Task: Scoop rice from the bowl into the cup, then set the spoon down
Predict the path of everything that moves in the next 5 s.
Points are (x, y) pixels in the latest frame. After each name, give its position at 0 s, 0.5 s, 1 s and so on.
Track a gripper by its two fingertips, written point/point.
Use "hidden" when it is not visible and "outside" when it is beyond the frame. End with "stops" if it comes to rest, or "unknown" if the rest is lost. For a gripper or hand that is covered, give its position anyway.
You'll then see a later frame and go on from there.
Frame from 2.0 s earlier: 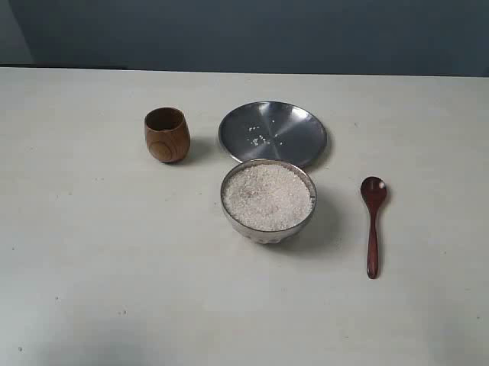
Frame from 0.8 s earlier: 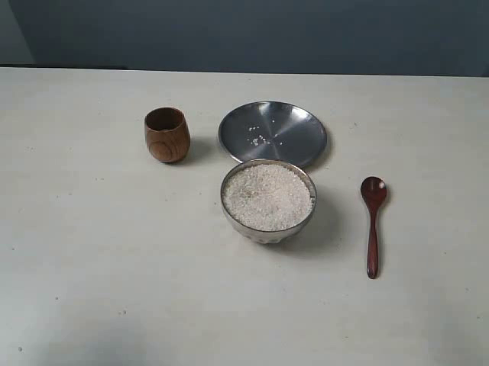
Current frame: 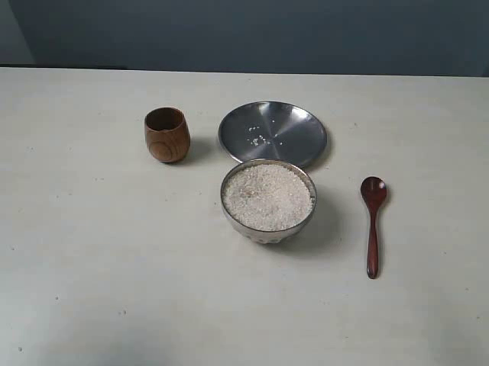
robot's right gripper: outside outside outside outside outside outside outside outside outside (452, 94)/(452, 94) (409, 202)/(409, 202)

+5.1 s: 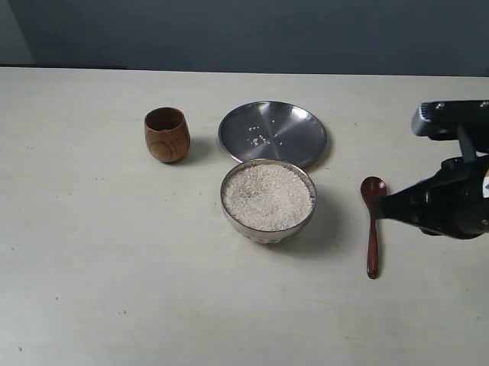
dark red wooden spoon: (374, 225) (374, 225) (372, 224) (371, 223) (377, 225) (381, 226) (379, 227) (381, 176) (366, 144) (331, 161) (310, 182)
robot's right gripper: (404, 212)/(404, 212) (373, 241)/(391, 241) (360, 249)/(379, 248) (357, 251)/(375, 250) (384, 259)/(403, 255) (380, 253)/(399, 250) (380, 262)/(393, 260) (386, 221)/(399, 220) (378, 167)/(389, 157) (369, 180)/(373, 164) (328, 188)/(328, 173)

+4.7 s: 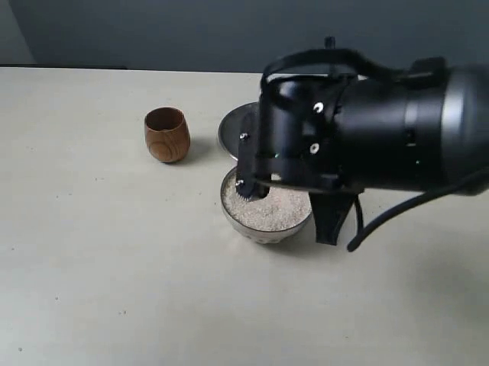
dark red wooden spoon: (315, 172) (306, 189) (300, 199) (296, 205) (292, 211) (290, 215) (287, 219) (285, 223) (289, 221) (300, 211) (312, 205)
robot's right gripper: (345, 176)/(347, 161) (328, 188)/(328, 173) (327, 193)/(326, 179) (328, 215)/(329, 200) (318, 234)/(322, 220) (312, 242)/(319, 229) (307, 239)/(316, 228) (297, 249)/(307, 238) (301, 247)/(311, 236) (318, 231)/(329, 221) (321, 230)/(332, 219)

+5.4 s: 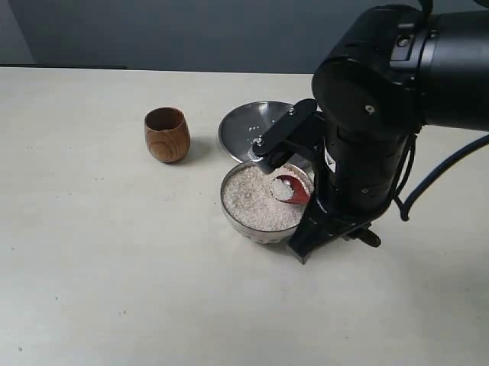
dark red wooden spoon: (324, 210) (331, 202) (287, 177) (243, 152) (218, 135) (205, 123) (198, 116) (196, 120) stops
robot's right gripper: (339, 235)/(350, 224) (351, 227)/(360, 215) (309, 221)/(320, 211) (258, 204)/(271, 198) (240, 142)/(252, 136) (217, 149)/(227, 143) (215, 138)/(223, 130) (213, 137)/(217, 126) (225, 126)/(229, 115) (223, 128)/(226, 116) (219, 126)/(221, 114)

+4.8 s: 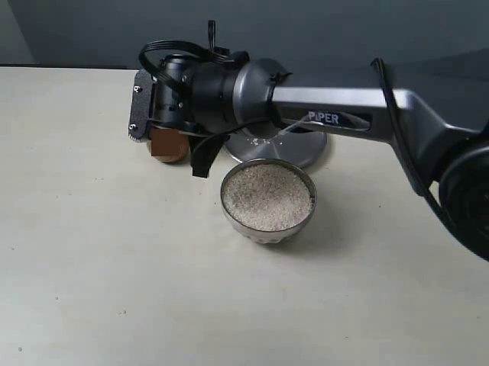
dark red wooden spoon: (198, 120) (223, 106) (270, 94) (282, 117) (276, 132) stops
robot's right gripper: (217, 127)/(219, 115) (221, 116)/(226, 105) (304, 117)/(314, 112) (283, 137)/(292, 134) (283, 134)/(301, 127) (320, 56)/(320, 56) (399, 45)/(399, 45) (446, 126)/(447, 126) (454, 182)/(455, 182) (451, 175)/(452, 175) outside

